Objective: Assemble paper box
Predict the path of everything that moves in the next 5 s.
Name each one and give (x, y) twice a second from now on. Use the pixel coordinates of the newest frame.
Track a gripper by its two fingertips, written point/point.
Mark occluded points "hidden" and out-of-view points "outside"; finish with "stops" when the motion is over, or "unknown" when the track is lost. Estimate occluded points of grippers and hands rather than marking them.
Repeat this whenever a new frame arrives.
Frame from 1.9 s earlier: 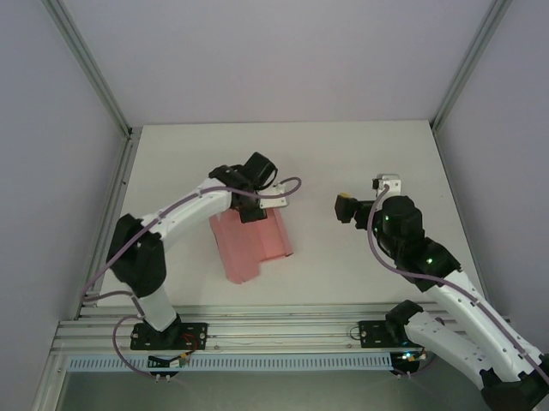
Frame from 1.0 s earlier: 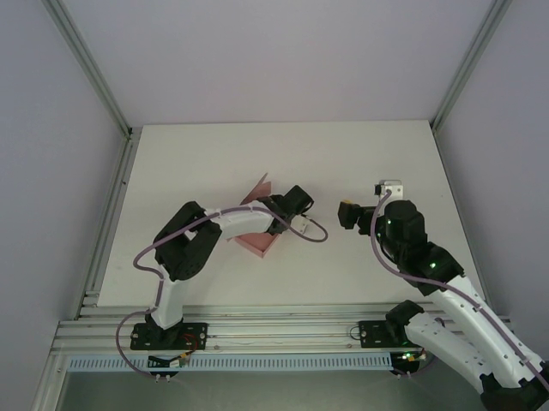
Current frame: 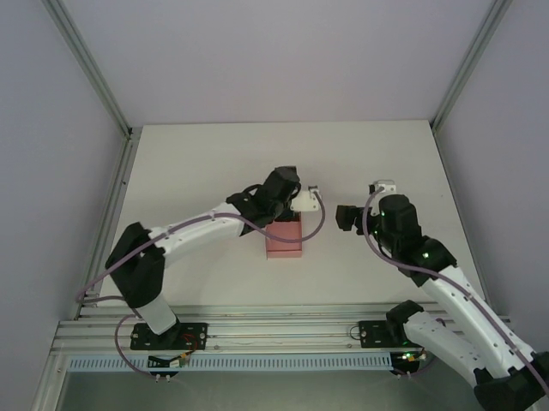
pink paper box: (284, 229) (282, 229) (280, 229) (278, 221) (274, 207) (273, 202) (273, 202) (273, 202) (273, 202) (272, 193) (277, 179)
robot's left gripper: (295, 173)/(297, 202) (179, 147)/(216, 146) (178, 211)/(210, 204) (176, 212)/(208, 204) (184, 207)/(215, 201) (208, 196)/(237, 203) (224, 176)/(241, 191) (234, 174)/(245, 188) (246, 182)/(250, 188) (251, 178)/(251, 178) (256, 160)/(256, 160)
robot's right gripper: (345, 204)/(377, 203) (301, 209)/(322, 192) (281, 213)/(292, 202) (296, 212)/(302, 210) (296, 211)/(304, 210) (289, 201)/(308, 196) (305, 187)/(324, 175) (299, 188)/(308, 178) (301, 188)/(306, 182) (301, 181)/(301, 181) (303, 161)/(303, 161)

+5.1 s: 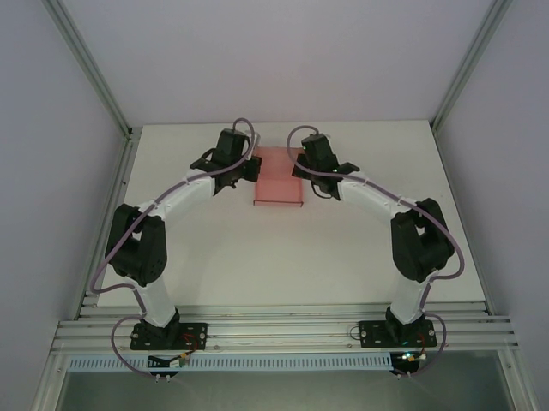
pink paper box: (278, 176) (267, 175) (269, 183) (270, 193) (269, 200) (267, 208) (265, 210) (265, 212) (266, 212) (268, 212) (271, 215)
robot's left gripper: (257, 161)/(257, 161) (246, 154)/(246, 154) (248, 166)/(249, 166) (250, 179)/(250, 179) (249, 187)/(249, 187) (242, 203)/(251, 204) (218, 202)/(245, 201) (210, 188)/(235, 177) (231, 199)/(248, 191) (238, 207)/(248, 202) (242, 209)/(250, 205)
robot's right gripper: (303, 160)/(303, 160) (293, 159)/(293, 159) (295, 166)/(296, 166) (294, 178)/(294, 178) (294, 188)/(294, 188) (292, 195)/(293, 195) (292, 197)/(292, 197) (290, 200)/(291, 200) (289, 211)/(292, 210) (288, 220)/(302, 217) (287, 225)/(315, 217)

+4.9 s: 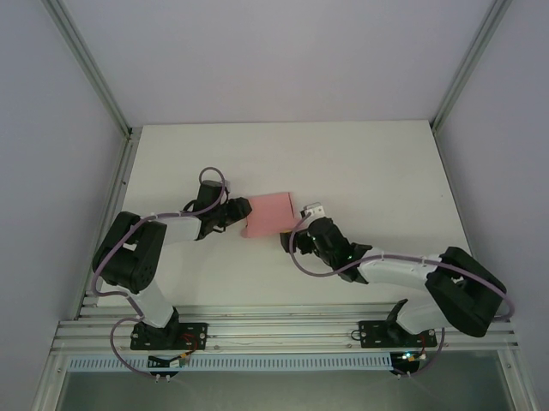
pink paper box: (270, 215) (272, 216) (274, 216) (273, 219) (268, 220) (266, 219) (270, 216) (275, 213) stops
robot's left gripper: (242, 209)/(250, 205) (245, 209)/(252, 206) (249, 208)/(255, 206) (248, 208)/(253, 206) (242, 212)/(244, 210) (243, 212)/(245, 210) (238, 191)/(258, 190) (264, 192)/(283, 219) (270, 198)/(283, 227) (274, 201)/(280, 216) (273, 204)/(277, 216)
robot's right gripper: (286, 229)/(314, 220) (280, 191)/(306, 191) (287, 201)/(303, 205) (287, 203)/(302, 207) (280, 203)/(293, 210) (274, 205)/(279, 211) (278, 201)/(283, 208) (294, 192)/(297, 203) (291, 197)/(294, 209) (291, 196)/(295, 213) (316, 170)/(332, 192)

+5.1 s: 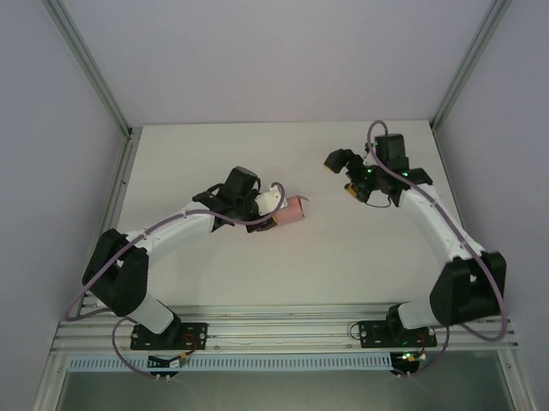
pink paper box: (278, 213) (276, 223) (275, 229) (275, 229) (275, 228) (275, 227) (274, 227) stops
robot's left gripper: (273, 205)/(276, 217) (273, 218)/(274, 229) (273, 218)/(274, 229) (274, 218)/(274, 229) (273, 217)/(274, 228) (274, 216)/(275, 227) (272, 215)/(274, 226) (274, 209)/(277, 227) (252, 179)/(270, 206) (234, 205)/(246, 216) (235, 209)/(246, 218)
robot's right gripper: (326, 164)/(345, 184) (313, 188)/(332, 187) (302, 216)/(312, 211) (302, 216)/(304, 215) (299, 213)/(300, 213) stops

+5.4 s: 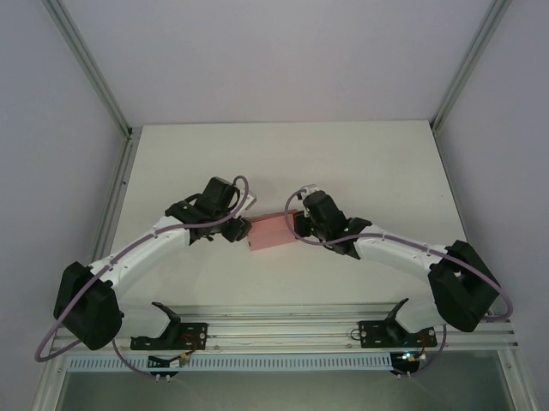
robot's left gripper: (235, 213)/(246, 223) (237, 215)/(245, 222) (246, 214)/(247, 214) (249, 214)/(249, 214) (249, 212)/(249, 212) (246, 219)/(246, 219) (248, 220)/(248, 220) (245, 230)/(256, 231) (226, 227)/(253, 219) (233, 234)/(252, 218) (242, 228)/(252, 219)

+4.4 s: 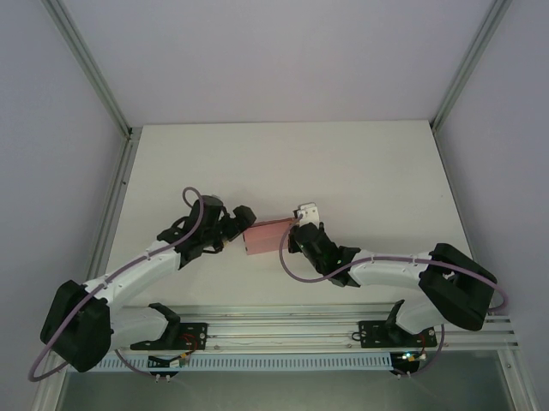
robot's left gripper: (232, 230)/(252, 215) (241, 229)/(252, 218) (242, 228)/(251, 222) (243, 228)/(252, 222) (243, 229)/(253, 224) (242, 230)/(252, 226) (238, 236)/(250, 230) (234, 236)/(247, 228) (238, 235)/(244, 231) (242, 234)/(242, 234) (239, 238)/(241, 237)
robot's right gripper: (295, 222)/(295, 222) (294, 222)/(295, 222) (287, 230)/(301, 228) (288, 220)/(311, 218) (296, 221)/(309, 223) (296, 224)/(305, 225) (296, 230)/(302, 229) stops

